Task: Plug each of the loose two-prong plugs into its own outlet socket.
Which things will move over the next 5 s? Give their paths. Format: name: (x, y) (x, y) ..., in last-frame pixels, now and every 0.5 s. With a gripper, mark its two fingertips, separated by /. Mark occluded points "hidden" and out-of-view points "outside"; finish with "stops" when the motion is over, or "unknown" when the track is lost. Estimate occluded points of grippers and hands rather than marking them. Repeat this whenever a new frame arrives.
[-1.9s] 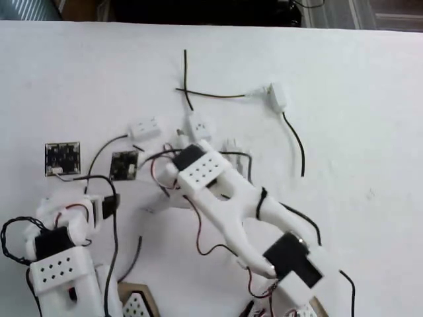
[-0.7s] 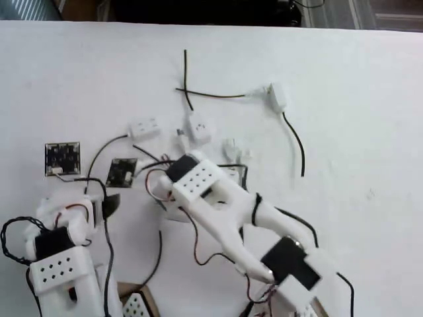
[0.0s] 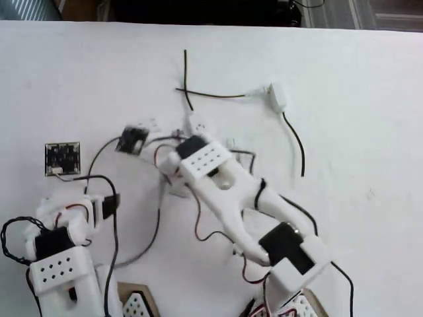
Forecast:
white two-prong plug with black cord: (169, 176) (209, 108) (254, 70) (256, 85) stops
white outlet socket with black cord: (157, 206) hidden hidden hidden hidden (295, 102) stops
white two-prong plug with black cord: (243, 184) (243, 184) (243, 184) (243, 184) (243, 184) (243, 184) (240, 186) (236, 188) stops
white outlet socket with black cord: (206, 174) (206, 174) (206, 174) (206, 174) (206, 174) (206, 174) (199, 177) (193, 179) (188, 181) stops
white two-prong plug with black cord: (194, 165) (194, 165) (194, 165) (194, 165) (194, 165) (194, 165) (189, 167) (183, 168) (179, 170) stops
right gripper: (165, 182)/(173, 174) (233, 92)/(241, 85) (286, 71)/(295, 69) (286, 85)/(297, 82) (241, 94)/(260, 90) (226, 137)/(248, 133) (228, 147)/(248, 142) (229, 157)/(248, 151) (231, 166)/(249, 159) (229, 167)/(246, 162) (233, 167)/(247, 163)

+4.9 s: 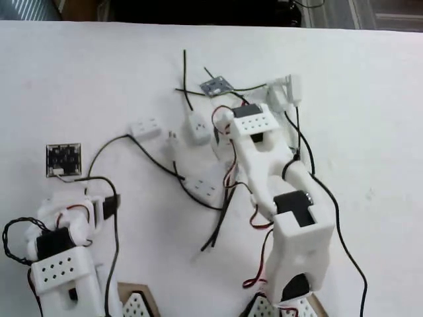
white two-prong plug with black cord: (227, 179) (227, 179) (227, 179) (227, 179) (227, 179) (229, 178) (233, 175) (246, 165) (245, 167) (236, 176) (236, 176)
white two-prong plug with black cord: (233, 189) (245, 199) (248, 204) (248, 204) (246, 203) (250, 204) (255, 200) (260, 178) (248, 175) (225, 185) (225, 186)
right gripper: (227, 165)/(241, 160) (259, 177)/(270, 175) (286, 178)/(297, 178) (268, 207)/(284, 197) (261, 205)/(274, 192) (265, 208)/(276, 197) (269, 208)/(279, 198) (274, 194)/(284, 183) (261, 195)/(271, 185) (236, 207)/(248, 197) (236, 208)/(248, 198)

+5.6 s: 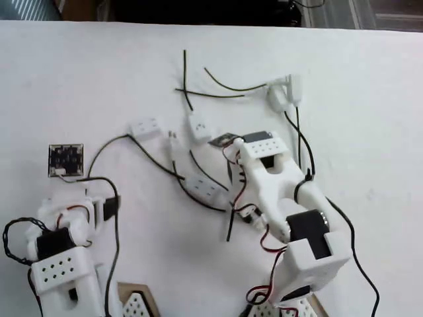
white two-prong plug with black cord: (225, 187) (238, 166) (238, 152) (207, 151) (183, 159) (196, 164) (212, 157) (231, 149) (251, 141) stops
white outlet socket with black cord: (133, 136) (133, 136) (133, 136) (133, 136) (133, 136) (133, 136) (133, 136) (133, 136) (133, 136) (132, 136) (127, 128)
left gripper: (120, 196)/(114, 195) (120, 196)/(114, 195) (126, 184)/(112, 183) (147, 162)/(111, 160) (173, 160)/(122, 153) (186, 168)/(136, 155) (183, 164)/(138, 147) (166, 149)/(136, 130) (150, 134)/(134, 112) (147, 134)/(135, 117) (140, 125)/(132, 113)
right gripper: (237, 209)/(248, 199) (249, 191)/(260, 183) (246, 179)/(258, 172) (211, 178)/(223, 173) (176, 183)/(190, 177) (178, 183)/(193, 177) (193, 174)/(207, 170) (210, 162)/(224, 161) (227, 150)/(241, 153) stops

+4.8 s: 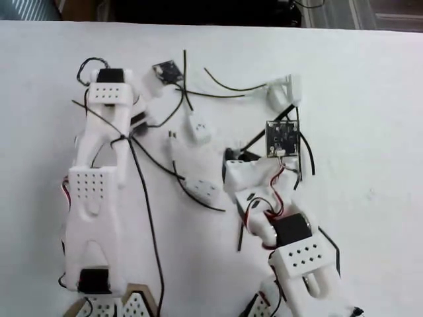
white two-prong plug with black cord: (251, 141) (251, 141) (250, 144) (247, 145) (245, 146) (245, 146) (245, 146) (240, 148) (209, 159) (161, 168) (155, 168)
white outlet socket with black cord: (131, 135) (121, 117) (115, 148) (127, 187) (136, 199) stops
left gripper: (145, 133)/(136, 120) (133, 114)/(127, 103) (129, 147)/(122, 136) (143, 189)/(135, 175) (158, 207)/(141, 183) (158, 193)/(135, 172) (151, 184)/(127, 168) (140, 179)/(114, 169) (125, 177)/(96, 180) (121, 174)/(93, 181) (121, 174)/(93, 181)
right gripper: (227, 150)/(241, 153) (227, 150)/(241, 153) (226, 150)/(240, 153) (223, 152)/(238, 154) (221, 153)/(236, 156) (221, 154)/(236, 156) (221, 154)/(236, 157) (217, 157)/(232, 159) (191, 171)/(205, 169) (154, 187)/(166, 179) (149, 188)/(162, 180)

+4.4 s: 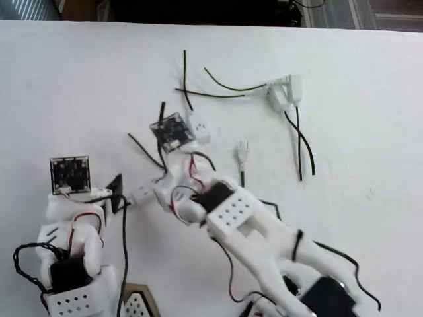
white two-prong plug with black cord: (162, 168) (156, 168) (151, 169) (149, 174) (148, 176) (148, 176) (142, 164) (135, 139) (157, 104) (202, 89) (249, 85)
white outlet socket with black cord: (136, 201) (136, 201) (136, 202) (137, 206) (137, 208) (137, 208) (133, 198) (132, 176) hidden hidden (221, 103)
left gripper: (121, 174)/(93, 181) (121, 174)/(93, 181) (122, 175)/(94, 182) (127, 184)/(99, 186) (135, 203)/(112, 192) (146, 215)/(128, 193) (152, 210)/(137, 188) (152, 185)/(140, 168) (174, 148)/(164, 133) (199, 123)/(190, 108) (220, 106)/(209, 90)
right gripper: (155, 186)/(167, 179) (150, 188)/(163, 180) (147, 190)/(160, 181) (146, 193)/(163, 180) (178, 182)/(199, 172) (221, 162)/(242, 158) (233, 155)/(254, 153) (239, 152)/(260, 151) (258, 145)/(278, 146) (268, 142)/(287, 144) (268, 142)/(288, 144)

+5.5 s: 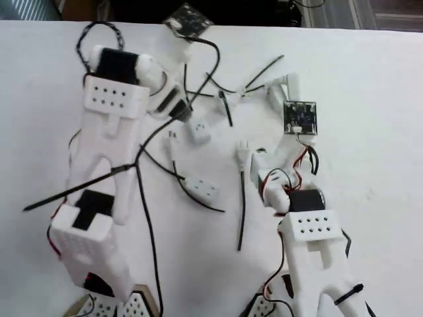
white two-prong plug with black cord: (243, 180) (243, 180) (243, 180) (243, 180) (242, 180) (260, 188) (266, 193) (269, 198) stops
left gripper: (190, 120)/(174, 94) (134, 131)/(110, 114) (128, 175)/(106, 164) (132, 196)/(114, 187) (133, 198)/(115, 189) (133, 198)/(115, 189) stops
right gripper: (259, 149)/(280, 149) (224, 158)/(245, 153) (226, 152)/(245, 146) (223, 153)/(241, 147) (222, 156)/(237, 150) (275, 170)/(288, 169) (293, 184)/(303, 180) (298, 199)/(306, 187) (291, 204)/(301, 189) (290, 202)/(298, 189) (290, 201)/(297, 189)

